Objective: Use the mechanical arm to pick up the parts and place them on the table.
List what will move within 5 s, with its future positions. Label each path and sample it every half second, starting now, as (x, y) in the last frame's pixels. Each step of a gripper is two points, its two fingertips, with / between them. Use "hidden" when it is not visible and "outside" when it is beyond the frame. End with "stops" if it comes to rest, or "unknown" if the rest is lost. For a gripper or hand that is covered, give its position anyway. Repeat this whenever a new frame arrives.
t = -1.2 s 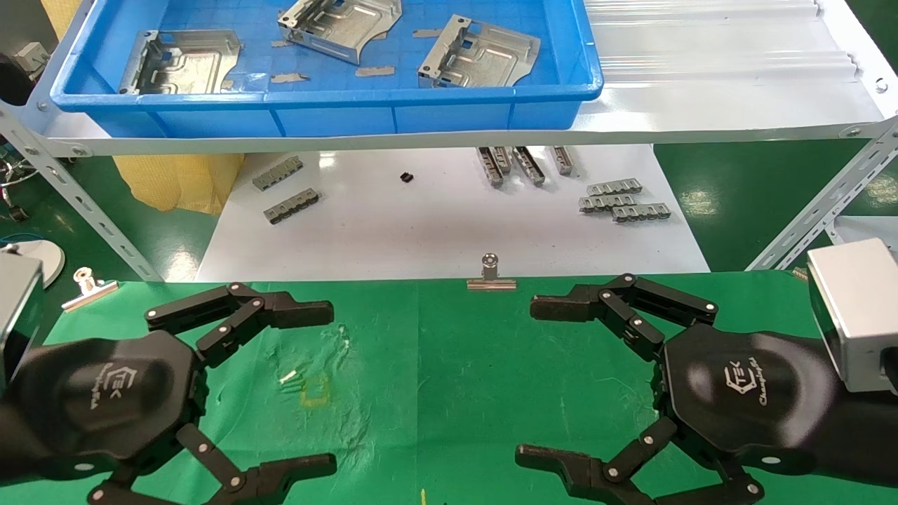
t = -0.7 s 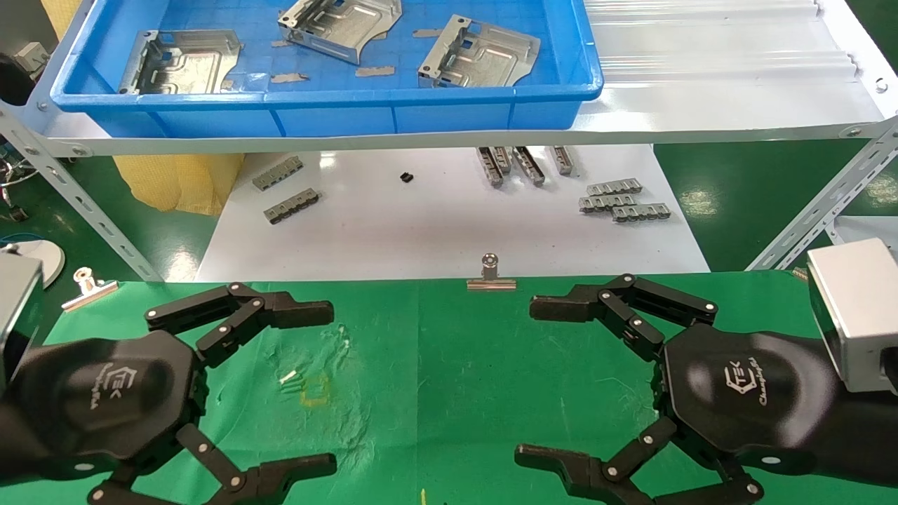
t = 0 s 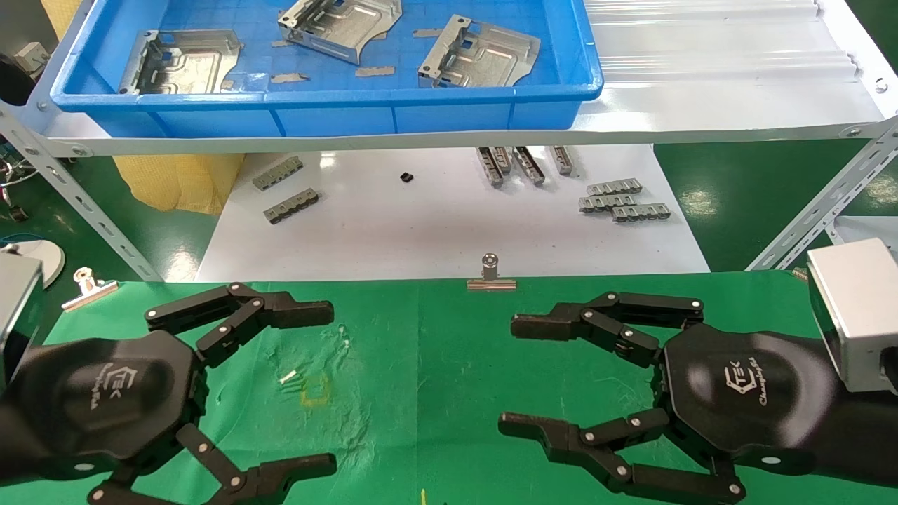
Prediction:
stamped silver metal bracket: (341, 22) (341, 22) (341, 22) (341, 22) (341, 22) (341, 22) (342, 20) (345, 7) (362, 13) (386, 75) (354, 252)
robot's left gripper: (330, 448)/(329, 325) (330, 448)/(329, 325) (332, 431)/(328, 310) (358, 122)/(322, 51) outside (343, 7)/outside (336, 7)/outside outside outside (370, 35)/(365, 25) (355, 277)/(354, 266)
robot's right gripper: (559, 415)/(561, 334) (550, 388)/(551, 354) (548, 374)/(549, 366) (548, 373)/(548, 367) (548, 373)/(548, 367) (548, 376)/(549, 364) (552, 396)/(553, 347) (563, 422)/(565, 329) (572, 435)/(572, 321) stops

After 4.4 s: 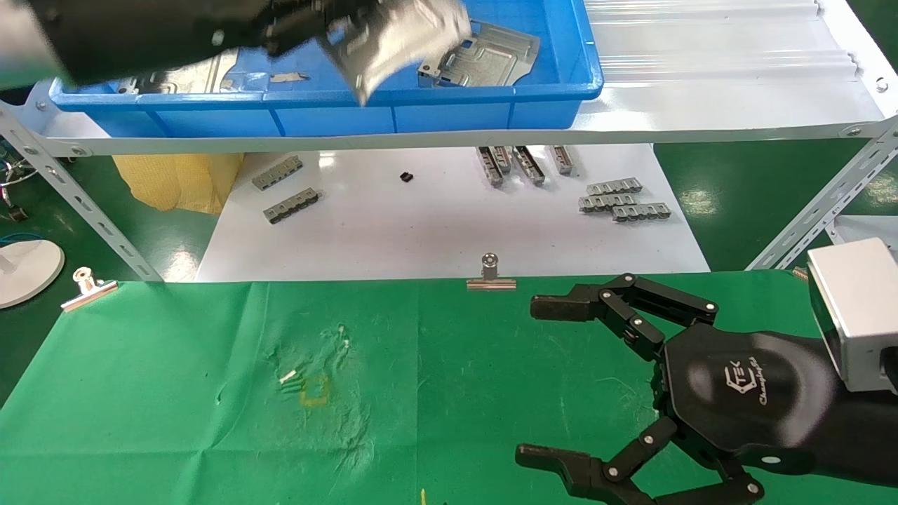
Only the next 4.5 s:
stamped silver metal bracket: (393, 39) (361, 217) (328, 394) (326, 380) stops
robot's left gripper: outside (359, 237)/(358, 226) (342, 346)/(343, 337) (337, 348)/(339, 337) (349, 346)/(345, 319) (345, 347)/(334, 299) (339, 336)/(323, 275) (333, 329)/(315, 261) (329, 353)/(315, 269) (330, 437)/(327, 318)

